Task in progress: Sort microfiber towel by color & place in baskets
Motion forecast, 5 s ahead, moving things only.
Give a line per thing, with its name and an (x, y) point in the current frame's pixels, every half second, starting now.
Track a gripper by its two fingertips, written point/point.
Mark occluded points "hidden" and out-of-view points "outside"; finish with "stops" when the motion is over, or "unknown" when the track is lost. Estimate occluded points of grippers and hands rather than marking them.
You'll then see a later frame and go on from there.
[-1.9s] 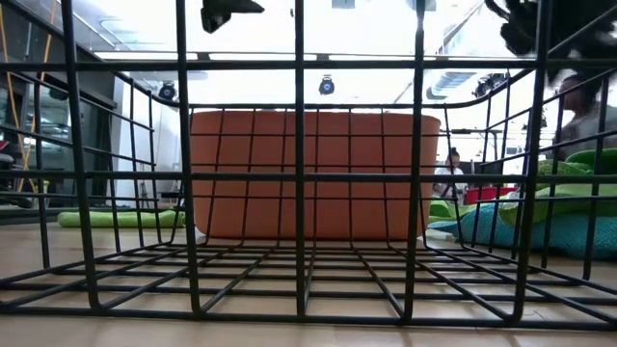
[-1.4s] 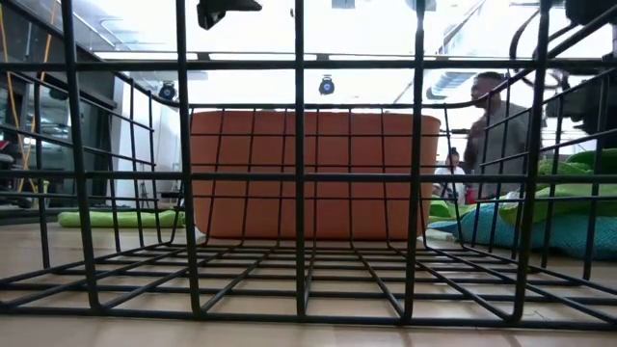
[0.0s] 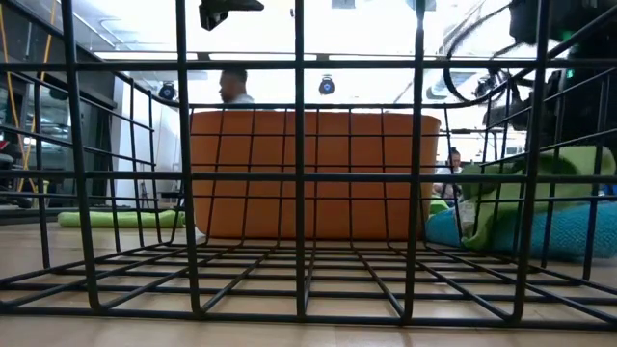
teal towel: (540, 229) (540, 227) (540, 227) (540, 229) (574, 177) (494, 65) (331, 38) (304, 93) hidden (307, 159) (307, 159)
crumpled green towel with white tag: (532, 191) (532, 187) (532, 187) (531, 187) (529, 167) (542, 197) (546, 205) stops
robot's right gripper: (555, 212)/(562, 213) (538, 36)/(539, 37) outside outside outside outside outside (324, 65)/(324, 65) (308, 154)/(311, 156) (321, 72)/(348, 103) (573, 33)/(567, 74)

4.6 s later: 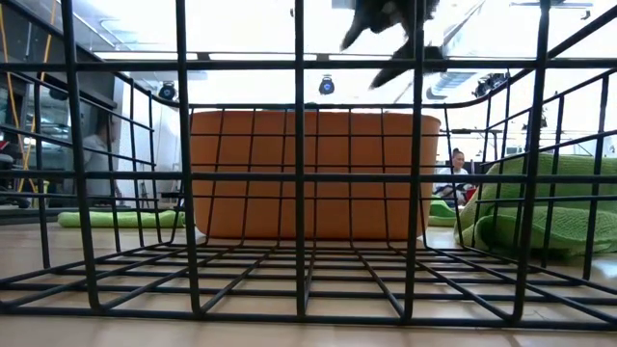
crumpled green towel with white tag: (546, 205) (546, 205) (544, 217) (499, 162) (443, 91) (388, 19) (358, 83) (329, 146) (307, 164) (287, 170) (275, 173)
robot's left gripper: outside outside outside outside outside outside outside outside (158, 42)/(171, 34) (152, 163)/(159, 158) (139, 208)/(140, 210)
robot's right gripper: (345, 53)/(373, 87) (603, 71)/(592, 103) (549, 183)/(527, 188) (578, 251)/(568, 245) (563, 103)/(563, 103) outside outside outside outside/(457, 26) (532, 0)/(541, 36) outside/(547, 40)

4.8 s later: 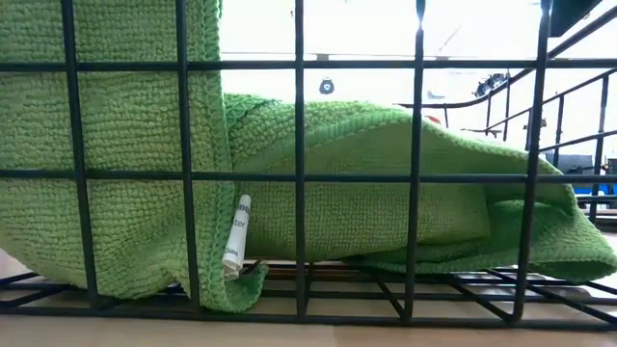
crumpled green towel with white tag: (275, 173) (275, 173) (275, 173) (275, 173) (275, 173) (272, 182) (270, 188) stops
light green towel: hidden hidden hidden (198, 39) (301, 34) (300, 68) (299, 92) stops
robot's left gripper: (148, 191)/(151, 189) (134, 212)/(135, 212) (155, 96)/(155, 96) outside outside outside outside (239, 43)/(244, 26) (231, 26)/(237, 10) outside outside
robot's right gripper: outside/(553, 39) outside/(548, 37) outside/(523, 38) (493, 30)/(499, 54) (487, 42)/(489, 54) (474, 31)/(489, 44) (427, 124)/(458, 131) (419, 191)/(449, 199) (427, 215)/(434, 216) (405, 43)/(405, 43) outside

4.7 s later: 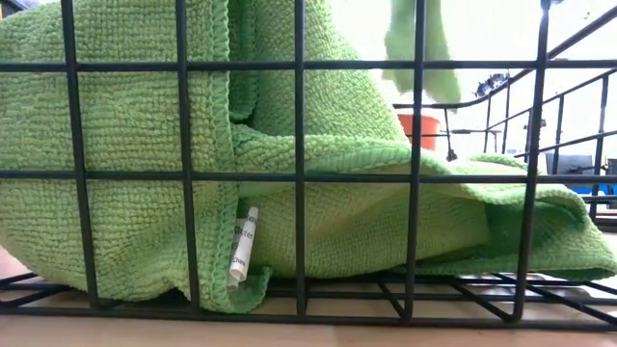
light green towel: (299, 92) (299, 92) (299, 92) (293, 95) (287, 98) stops
green towel: (419, 48) hidden hidden hidden (378, 73) (378, 73) (390, 77) stops
robot's left gripper: outside outside outside outside outside outside outside outside outside (187, 39)/(187, 39) (188, 49)/(188, 48)
robot's right gripper: outside outside outside outside (327, 3)/(327, 3) outside/(363, 10) outside/(417, 44) (516, 59)/(513, 80) (503, 41)/(503, 43) (532, 35)/(532, 35) (482, 33)/(482, 33)

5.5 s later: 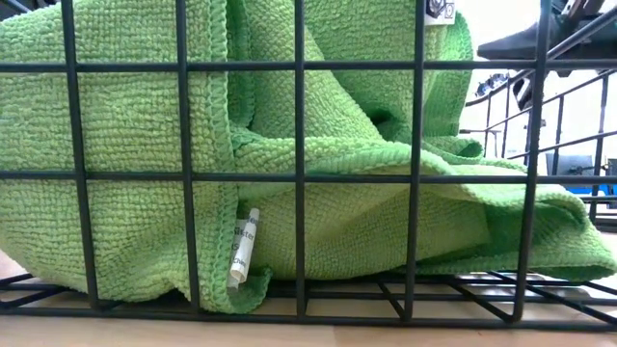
robot's right gripper: (477, 54)/(477, 54) (473, 97)/(473, 97) (475, 127)/(475, 127) stops

